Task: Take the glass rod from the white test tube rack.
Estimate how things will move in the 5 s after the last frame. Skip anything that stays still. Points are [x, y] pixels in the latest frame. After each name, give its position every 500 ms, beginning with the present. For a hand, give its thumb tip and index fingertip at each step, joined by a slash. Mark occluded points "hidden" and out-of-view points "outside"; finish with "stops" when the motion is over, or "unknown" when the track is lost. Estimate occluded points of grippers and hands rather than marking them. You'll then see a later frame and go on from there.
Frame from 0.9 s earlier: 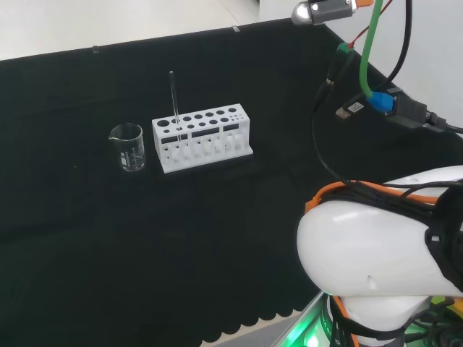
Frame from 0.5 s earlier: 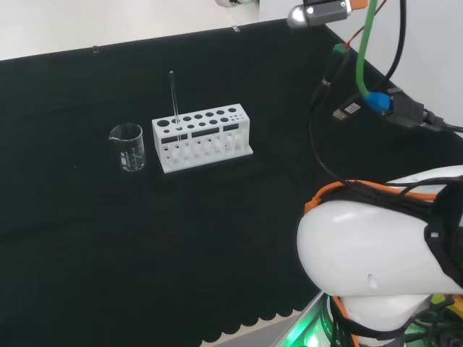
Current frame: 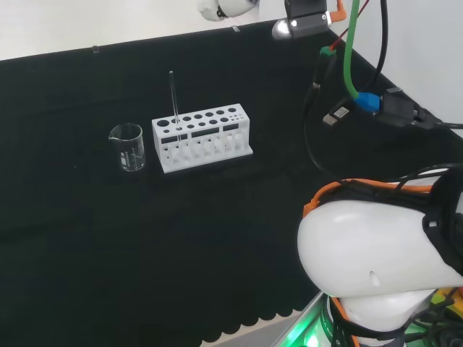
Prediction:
five-fingered robot hand: [203, 10]/[214, 0] [194, 20]/[204, 0] [181, 35]/[190, 8] [168, 51]/[177, 16] [160, 66]/[167, 29] [157, 76]/[163, 42] [162, 75]/[167, 45] [160, 87]/[164, 59] [164, 90]/[166, 66] [167, 90]/[168, 69] [167, 91]/[168, 73]

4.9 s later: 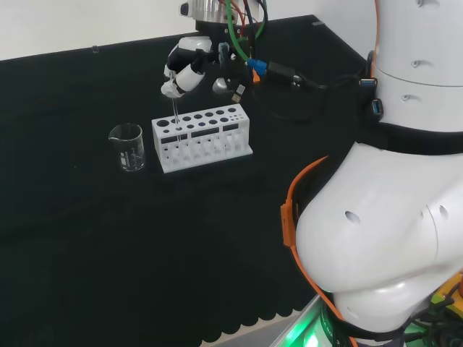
clear glass rod: [176, 114] [176, 114] [174, 114] [175, 112] [176, 106] [177, 103] [178, 100] [177, 94] [175, 85] [172, 80] [170, 78]
five-fingered robot hand: [166, 91]/[168, 72] [167, 90]/[167, 77] [163, 87]/[162, 77] [168, 87]/[164, 75] [174, 81]/[169, 69] [174, 78]/[169, 66] [175, 75]/[169, 62] [174, 69]/[168, 56] [170, 60]/[163, 47] [165, 55]/[158, 41] [163, 52]/[156, 38]

